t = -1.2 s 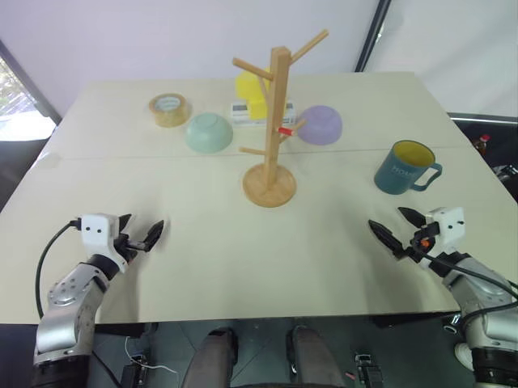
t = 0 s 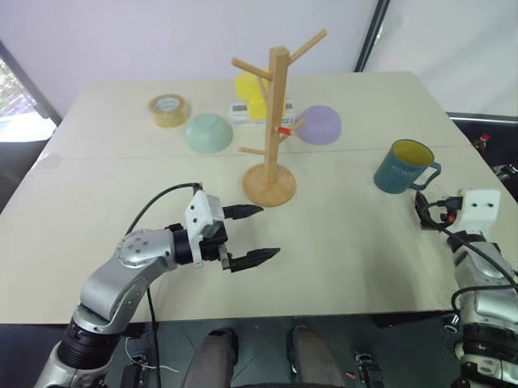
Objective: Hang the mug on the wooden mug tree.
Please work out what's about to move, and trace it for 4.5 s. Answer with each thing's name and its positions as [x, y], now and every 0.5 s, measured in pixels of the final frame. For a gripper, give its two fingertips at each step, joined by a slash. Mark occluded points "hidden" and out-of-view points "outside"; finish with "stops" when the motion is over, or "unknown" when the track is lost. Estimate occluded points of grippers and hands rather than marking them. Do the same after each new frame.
teal mug with yellow interior: [406, 167] [403, 165] [402, 165] [370, 174] [331, 171] [304, 166] [293, 163] [286, 161] [277, 159] [271, 158]
left gripper: [264, 209]/[281, 249] [264, 211]/[280, 252] [264, 210]/[281, 251] [227, 197]/[247, 231] [219, 174]/[239, 210] [218, 163]/[238, 200] [212, 168]/[232, 203] stops
right gripper: [418, 192]/[430, 200] [412, 185]/[428, 182] [419, 174]/[430, 169] [393, 166]/[397, 161] [352, 152]/[355, 146] [321, 140]/[324, 135] [308, 137]/[311, 131] [303, 137]/[306, 130] [295, 143]/[302, 127] [290, 147]/[299, 126]

